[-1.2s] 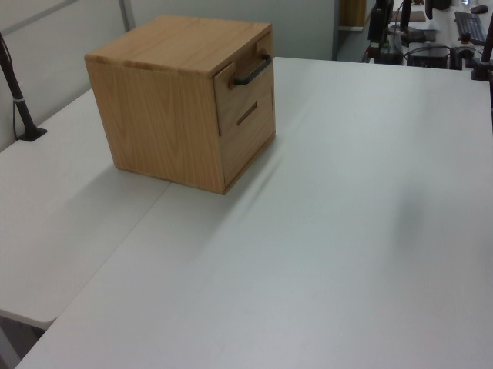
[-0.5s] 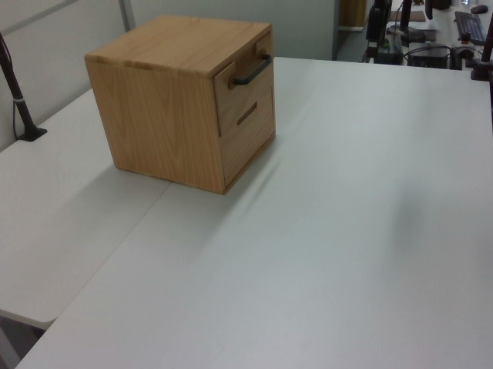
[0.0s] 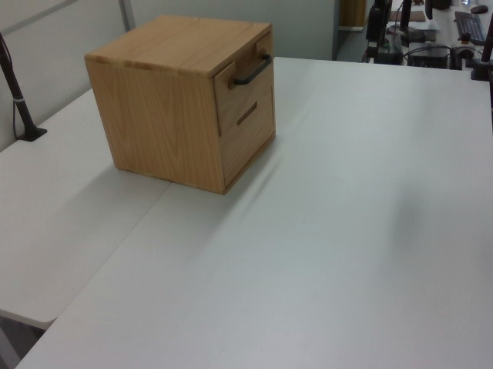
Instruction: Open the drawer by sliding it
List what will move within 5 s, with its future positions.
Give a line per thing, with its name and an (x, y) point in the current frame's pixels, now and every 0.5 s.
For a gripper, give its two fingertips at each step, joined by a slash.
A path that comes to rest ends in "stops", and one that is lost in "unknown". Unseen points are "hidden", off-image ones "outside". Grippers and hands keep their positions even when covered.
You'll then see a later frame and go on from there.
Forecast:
wooden drawer with black handle: (206, 75) (206, 75) (206, 75) (206, 75) (206, 75) (206, 75) (210, 75) (230, 79) (256, 84) (273, 87) (276, 87)
gripper: (378, 43)/(371, 58) (378, 45)/(370, 59) (327, 60)/(295, 57) (282, 66)/(268, 59) (263, 66)/(257, 62) (264, 74)/(251, 66) (260, 72)/(254, 68) (293, 77)/(286, 74) (320, 82)/(313, 80) (341, 87)/(334, 85) (357, 86)/(327, 83)

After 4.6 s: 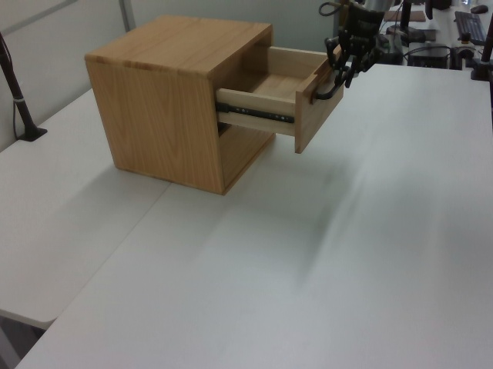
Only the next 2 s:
gripper: (345, 88)/(336, 87) (360, 80)/(325, 75) (375, 45)/(341, 42) (397, 35)/(377, 45) (382, 39)/(377, 55)

